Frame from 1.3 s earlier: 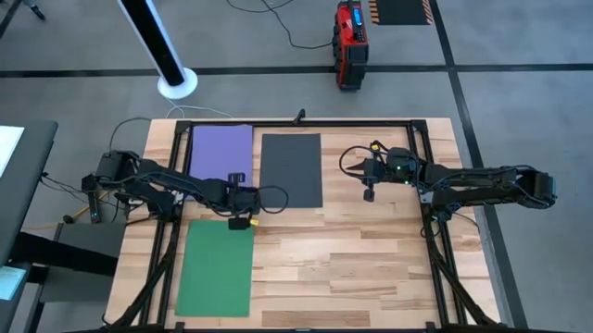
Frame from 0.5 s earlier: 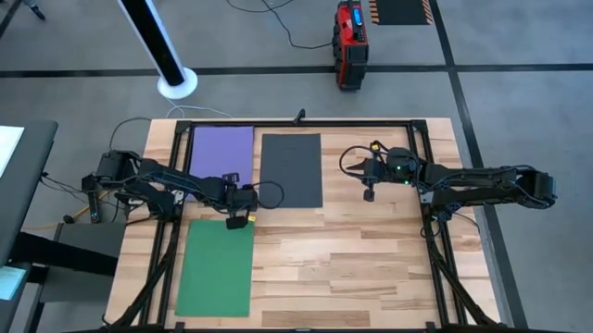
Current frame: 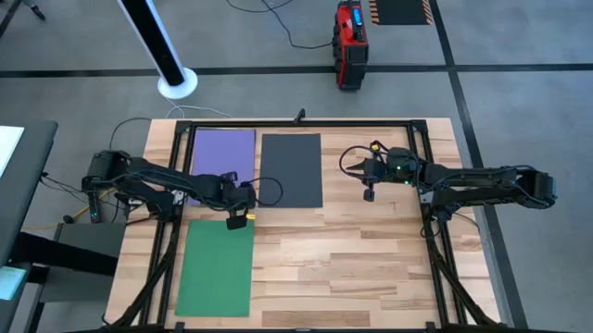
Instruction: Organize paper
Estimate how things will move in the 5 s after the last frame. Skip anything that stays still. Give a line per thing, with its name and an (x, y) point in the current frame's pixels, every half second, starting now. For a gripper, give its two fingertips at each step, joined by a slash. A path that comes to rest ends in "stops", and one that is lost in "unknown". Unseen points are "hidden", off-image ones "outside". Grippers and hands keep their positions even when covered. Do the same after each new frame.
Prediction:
purple paper sheet: (223, 166) (224, 167) (224, 167) (224, 167) (226, 167) (228, 166) (245, 174) (261, 181) (269, 183) (272, 182) (279, 180)
left gripper: (235, 206)/(235, 201) (234, 205)/(234, 200) (233, 204)/(233, 200) (232, 203)/(232, 200) (233, 202)/(233, 198) (235, 201)/(235, 197) (240, 205)/(240, 202) (245, 210)/(245, 206) (249, 211)/(249, 207) (252, 209)/(252, 206) (254, 208)/(254, 202)
right gripper: (346, 169)/(346, 166) (346, 169)/(346, 166) (346, 169)/(346, 166) (346, 169)/(346, 166) (346, 169)/(346, 166) (346, 169)/(346, 166) (346, 169)/(346, 166) (346, 169)/(346, 166) (333, 174)/(332, 169) (311, 182)/(310, 175) (304, 188)/(302, 181)

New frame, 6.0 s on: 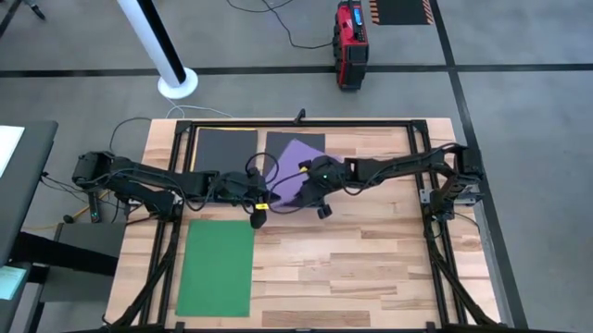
purple paper sheet: (296, 176) (308, 178) (321, 180) (332, 182) (332, 182) (333, 182) (335, 184) (345, 179) (357, 177) (362, 179) (362, 179)
left gripper: (259, 205)/(260, 195) (261, 201)/(262, 192) (263, 197)/(264, 189) (268, 196)/(269, 189) (275, 200)/(276, 194) stops
right gripper: (297, 198)/(294, 193) (308, 198)/(305, 193) (319, 197)/(316, 193) (328, 197)/(325, 193) (328, 197)/(325, 193) (328, 197)/(325, 193) (329, 199)/(326, 195) (332, 198)/(329, 194) (332, 196)/(330, 192) stops

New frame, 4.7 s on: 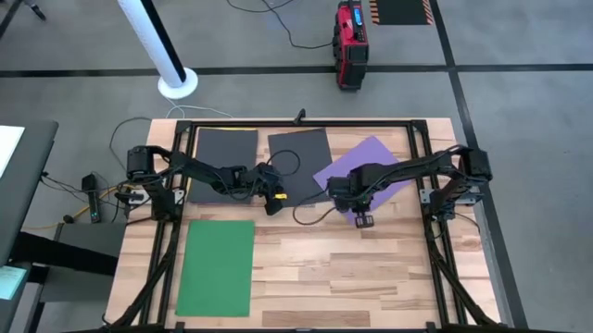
purple paper sheet: (362, 179) (362, 178) (365, 178) (370, 177) (371, 177) (372, 176) (372, 175) (373, 173) (376, 171) stops
right gripper: (330, 196)/(329, 188) (331, 196)/(331, 190) (339, 196)/(338, 192) (349, 194)/(348, 189) (354, 186)/(354, 182) (357, 184)/(358, 180) (359, 183)/(360, 178) (360, 181)/(361, 176) (359, 178)/(360, 173) (359, 175)/(360, 170) (347, 176)/(348, 171)

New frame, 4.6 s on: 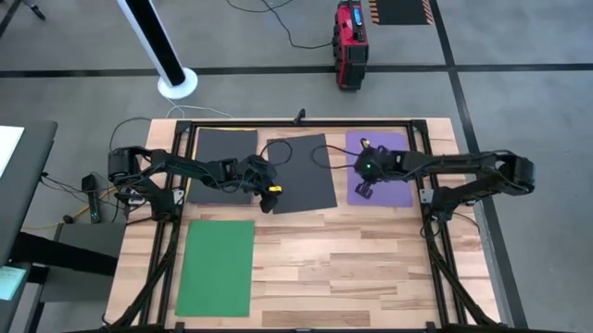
left gripper: (275, 203)/(277, 199) (285, 194)/(286, 191) (294, 186)/(295, 183) (295, 181)/(295, 178) (293, 181)/(293, 178) (293, 179)/(293, 176) (292, 176)/(292, 173) (290, 173)/(290, 170) (280, 172)/(280, 170) (262, 179)/(262, 176) (251, 179)/(251, 176)
right gripper: (359, 174)/(359, 169) (345, 176)/(345, 172) (331, 179)/(331, 174) (325, 178)/(325, 174) (325, 176)/(325, 172) (325, 176)/(325, 171) (325, 176)/(325, 172) (322, 178)/(322, 174) (309, 186)/(309, 181) (294, 191)/(294, 187) (284, 186)/(284, 183)

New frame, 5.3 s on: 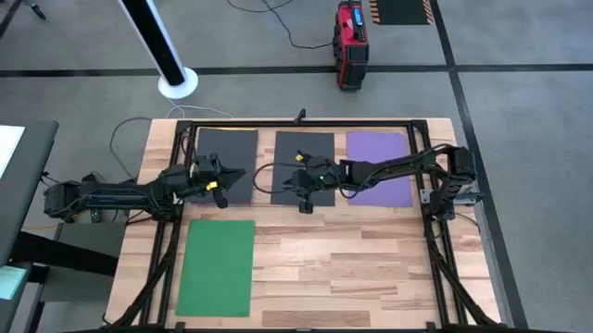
left gripper: (246, 173)/(246, 170) (242, 162)/(241, 159) (238, 152)/(237, 149) stops
right gripper: (283, 186)/(283, 182) (270, 198)/(270, 191) (256, 204)/(254, 193) (252, 203)/(250, 191) (248, 203)/(247, 192) (248, 203)/(247, 194) (248, 201)/(247, 196) (248, 201)/(247, 198) (250, 198)/(249, 195) (255, 193)/(254, 189) (261, 188)/(260, 184)

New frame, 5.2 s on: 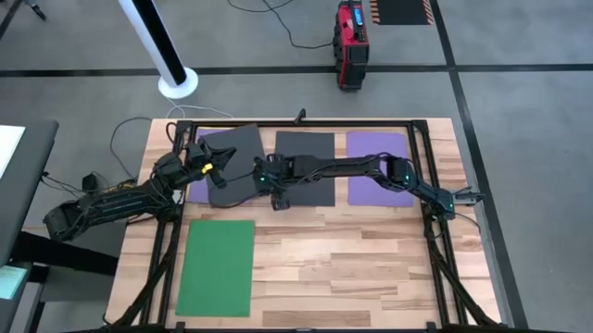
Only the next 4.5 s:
right gripper: (263, 186)/(262, 182) (265, 183)/(264, 176) (264, 165)/(264, 157) (262, 163)/(263, 155) (262, 163)/(263, 156) (262, 165)/(263, 158) stops

